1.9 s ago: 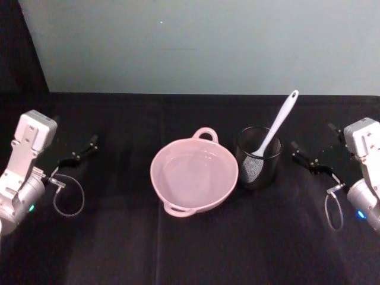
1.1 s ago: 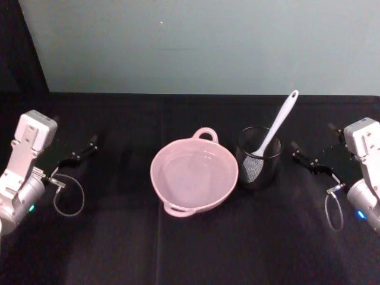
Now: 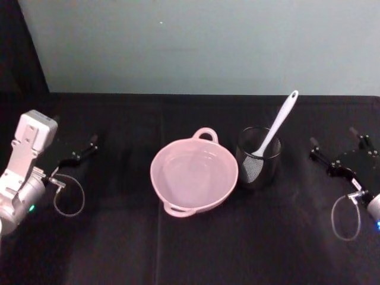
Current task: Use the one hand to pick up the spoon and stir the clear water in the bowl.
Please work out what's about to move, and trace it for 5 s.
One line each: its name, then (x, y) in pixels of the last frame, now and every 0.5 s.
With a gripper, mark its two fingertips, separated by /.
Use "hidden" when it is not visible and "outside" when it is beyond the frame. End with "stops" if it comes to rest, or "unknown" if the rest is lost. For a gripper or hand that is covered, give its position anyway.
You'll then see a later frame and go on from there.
white spatula spoon: (270, 138) (270, 138) (270, 138) (270, 138) (270, 138) (269, 137) (268, 136) (267, 126) (267, 109) (271, 90) (272, 89)
robot's right gripper: (311, 142)/(348, 132) (287, 121)/(315, 122) (284, 94)/(299, 110) (277, 93)/(292, 108) (279, 95)/(296, 106) (281, 96)/(295, 104) (287, 98)/(292, 101) (286, 88)/(288, 89) (280, 62)/(283, 62) (282, 38)/(286, 37) (282, 40)/(286, 39)

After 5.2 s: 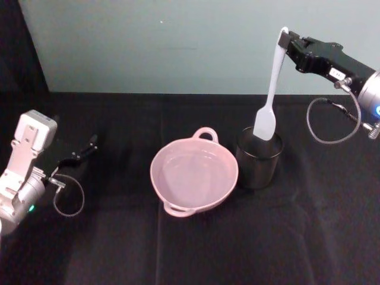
white spatula spoon: (272, 88) (252, 90) (207, 126) (189, 153) (181, 136) (195, 130) (213, 134) (189, 143) (188, 132) (200, 123) (204, 134)
robot's right gripper: (282, 40)/(286, 39) (258, 42)/(262, 40) (206, 88)/(209, 86) (190, 113)/(193, 111) (175, 97)/(178, 95) (205, 83)/(208, 82) (218, 99)/(221, 97) (191, 107)/(194, 106) (177, 93)/(180, 91) (205, 82)/(209, 80) (212, 95)/(215, 94)

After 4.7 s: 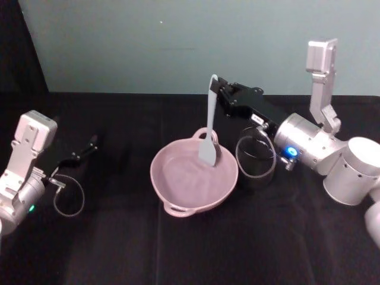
white spatula spoon: (210, 124) (200, 141) (171, 138) (180, 122) (211, 125) (199, 141) (190, 133) (189, 124) (209, 127) (201, 143) (186, 139)
robot's right gripper: (213, 85)/(216, 84) (202, 102)/(205, 100) (170, 98)/(173, 96) (180, 80)/(183, 79) (213, 86)/(217, 85) (200, 100)/(203, 99) (172, 97)/(175, 96) (188, 81)/(191, 80) (213, 83)/(216, 82) (201, 102)/(204, 101) (177, 100)/(180, 99)

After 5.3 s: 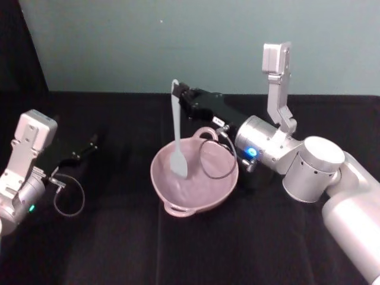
white spatula spoon: (177, 133) (195, 131) (205, 132) (179, 141) (179, 136) (196, 121) (206, 129) (186, 140) (174, 133) (201, 122) (206, 113)
robot's right gripper: (176, 90)/(179, 89) (205, 80)/(209, 80) (208, 92)/(211, 91) (173, 106)/(176, 104) (168, 90)/(171, 89) (197, 79)/(200, 78) (210, 88)/(213, 87) (181, 100)/(184, 98) (165, 89)/(168, 88) (200, 80)/(203, 79) (206, 75)/(209, 74)

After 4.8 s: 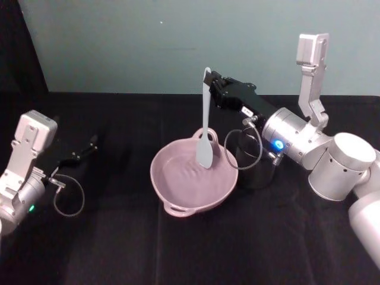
white spatula spoon: (205, 122) (208, 100) (253, 69) (267, 98) (271, 117) (272, 134) (273, 137) stops
robot's right gripper: (207, 78)/(210, 77) (213, 51)/(217, 50) (264, 18)/(268, 16) (283, 50)/(287, 50) (289, 83)/(292, 84) (299, 95)/(301, 97) (297, 96)/(304, 102) (307, 106)/(323, 117) (312, 150)/(343, 151) (303, 125)/(337, 116) (288, 133)/(320, 122)

